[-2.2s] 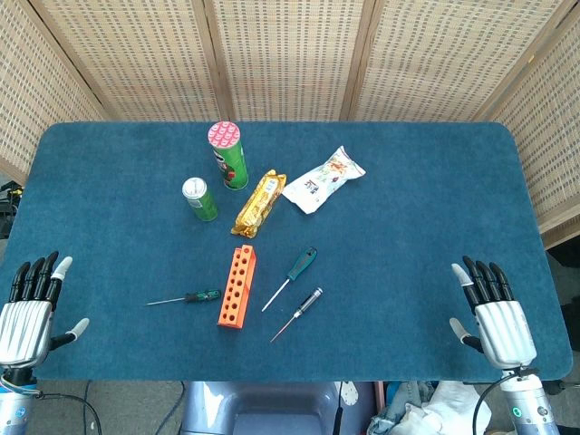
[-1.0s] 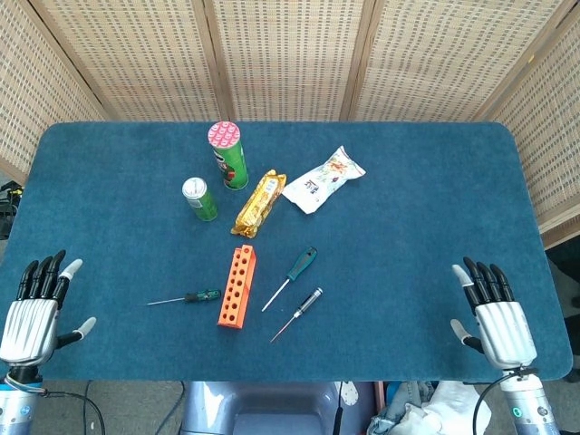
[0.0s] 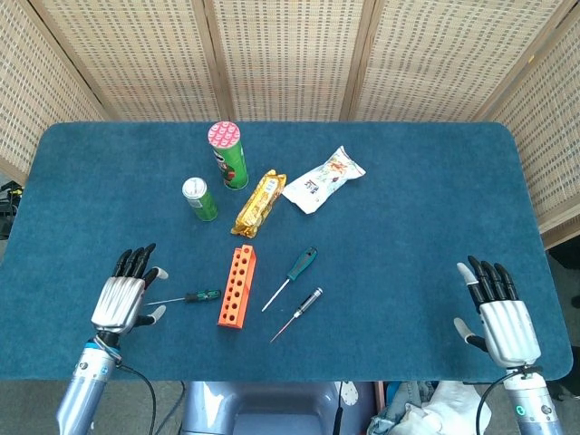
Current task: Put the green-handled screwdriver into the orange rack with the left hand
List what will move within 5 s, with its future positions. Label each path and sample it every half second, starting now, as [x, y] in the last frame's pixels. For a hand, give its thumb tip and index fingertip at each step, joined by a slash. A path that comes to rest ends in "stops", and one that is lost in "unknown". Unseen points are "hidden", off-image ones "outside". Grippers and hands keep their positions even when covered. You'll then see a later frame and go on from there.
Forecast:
green and black handled screwdriver: [189, 297] [189, 297] [189, 297] [189, 297] [191, 296] [193, 287] [199, 274] [209, 261] [226, 248] [241, 242] [254, 240]
left robot hand: [164, 307]/[167, 276] [183, 301]/[187, 276] [195, 301]/[198, 278] [201, 301]/[203, 281] [203, 301]/[204, 285] [205, 291]/[204, 278] [211, 276]/[207, 263] [220, 264]/[214, 248] [235, 253]/[227, 236] [248, 246]/[241, 229] [261, 246]/[254, 229]

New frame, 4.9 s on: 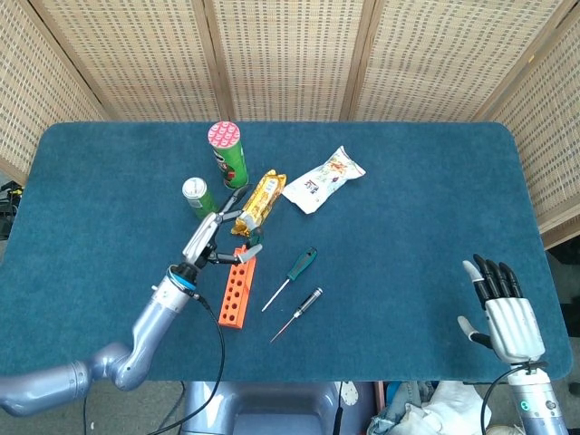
green and black handled screwdriver: [254, 240] [255, 241] [254, 247] [249, 255] [242, 261] [239, 260] [237, 259] stops
left robot hand: [261, 246]/[254, 228] [262, 247]/[256, 229] [261, 251]/[255, 234] [256, 259]/[251, 243] [247, 266]/[245, 252] [243, 265]/[239, 251] [244, 263]/[241, 250] [246, 261]/[245, 246] [244, 261]/[245, 239] [228, 267]/[228, 226] [218, 273]/[216, 232]

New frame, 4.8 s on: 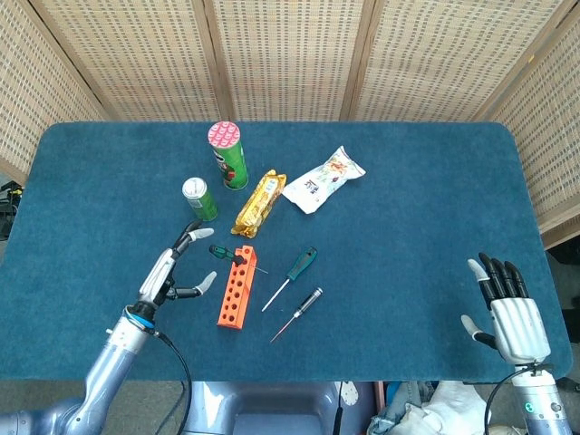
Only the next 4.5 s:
left robot hand: [215, 273]/[213, 231] [222, 274]/[221, 233] [239, 274]/[240, 233] [250, 274]/[251, 233] [258, 274]/[259, 232] [264, 273]/[266, 231] [269, 274]/[271, 232] [252, 271]/[254, 229] [186, 278]/[188, 238] [131, 296]/[130, 253]

